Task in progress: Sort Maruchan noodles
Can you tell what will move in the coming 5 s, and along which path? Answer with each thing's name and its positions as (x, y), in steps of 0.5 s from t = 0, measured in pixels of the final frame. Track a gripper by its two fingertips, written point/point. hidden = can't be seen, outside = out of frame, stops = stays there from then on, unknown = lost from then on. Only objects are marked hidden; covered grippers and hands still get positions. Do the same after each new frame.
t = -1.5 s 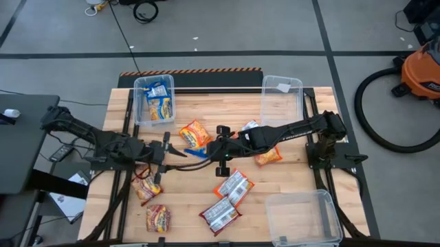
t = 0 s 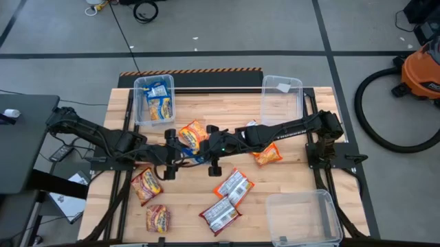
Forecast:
blue noodle packet: (195, 154) (192, 155) (185, 139) (187, 149) (189, 158) (190, 163) (190, 162) (189, 161) (177, 154) (167, 132) (163, 113)
robot's left gripper: (189, 147)/(189, 162) (188, 148)/(187, 164) (163, 139)/(162, 154) (155, 125)/(156, 140) (158, 128)/(158, 144) (158, 129)/(158, 144) (159, 129)/(159, 144) (160, 129)/(159, 145) (162, 140)/(160, 156) (165, 127)/(165, 142) (160, 108)/(163, 122)
robot's right gripper: (197, 155)/(197, 154) (197, 153)/(197, 153) (188, 135)/(188, 135) (179, 127)/(179, 127) (185, 157)/(185, 156) (205, 176)/(203, 170) (203, 171)/(202, 164) (200, 166)/(200, 165) (186, 153)/(186, 153) (174, 131)/(174, 130) (165, 117)/(165, 117)

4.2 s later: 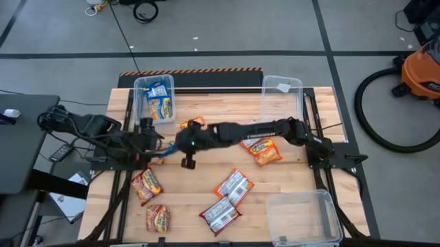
blue noodle packet: (170, 149) (165, 121) (162, 108) (161, 104) (160, 104) (158, 106) (157, 108) (159, 111) (158, 114) (157, 116) (157, 117)
robot's left gripper: (165, 139)/(163, 154) (163, 117)/(165, 132) (162, 105)/(164, 119) (161, 99)/(164, 108) (164, 105)/(164, 106) (157, 105)/(157, 105) (159, 105)/(159, 105) (164, 110)/(164, 111) (164, 113)/(164, 113) (160, 109)/(161, 109) (158, 106)/(161, 109)
robot's right gripper: (178, 146)/(178, 145) (169, 122)/(169, 122) (166, 114)/(166, 113) (168, 105)/(168, 105) (168, 106)/(169, 104) (178, 103)/(180, 98) (193, 132)/(194, 126) (193, 165)/(194, 159) (201, 176)/(202, 170) (208, 174)/(209, 168) (210, 170)/(211, 164)

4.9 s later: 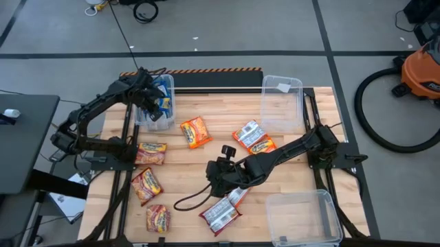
robot's left gripper: (159, 108)/(161, 111) (158, 95)/(162, 99) (159, 97)/(162, 101) (156, 93)/(160, 97) (177, 116)/(178, 121) (181, 143)/(181, 150) (184, 175)/(181, 183) (181, 180)/(178, 188) (183, 172)/(182, 181) (183, 169)/(182, 178) (183, 168)/(183, 177)
robot's right gripper: (210, 170)/(211, 164) (211, 166)/(213, 159) (214, 166)/(216, 160) (217, 159)/(218, 153) (212, 158)/(213, 152) (215, 173)/(216, 167) (213, 155)/(214, 148) (211, 140)/(213, 132) (209, 141)/(212, 134) (208, 142)/(211, 134) (207, 138)/(208, 134)

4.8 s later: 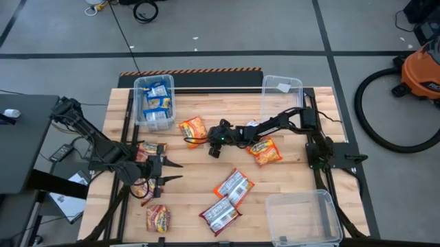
orange noodle packet: (195, 132) (197, 134) (200, 136) (204, 127) (214, 119) (227, 113) (240, 107) (253, 101) (263, 95) (272, 90) (275, 90)
robot's left gripper: (183, 168)/(182, 177) (183, 167)/(183, 175) (174, 157)/(174, 166) (174, 156)/(173, 165) (174, 156)/(173, 165) (181, 153)/(182, 162) (188, 138)/(190, 146) (207, 123)/(208, 132) stops
robot's right gripper: (207, 140)/(209, 134) (208, 135)/(208, 134) (203, 134)/(203, 134) (209, 120)/(210, 120) (218, 115)/(218, 115) (241, 103)/(241, 103) (263, 88)/(263, 88) (263, 87)/(263, 87) (271, 83)/(271, 83) (281, 82)/(281, 82) (283, 84)/(283, 84)

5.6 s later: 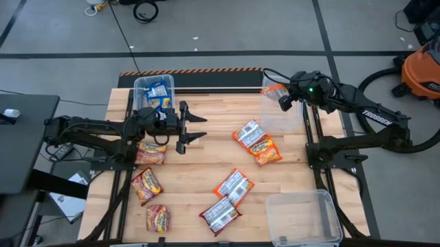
robot's left gripper: (207, 120)/(207, 133) (207, 120)/(207, 133) (207, 120)/(207, 133) (207, 120)/(207, 133) (207, 120)/(207, 133) (207, 120)/(207, 133) (203, 121)/(202, 134) (189, 127)/(189, 140) (188, 131)/(189, 142) (187, 124)/(189, 135) (186, 123)/(189, 134)

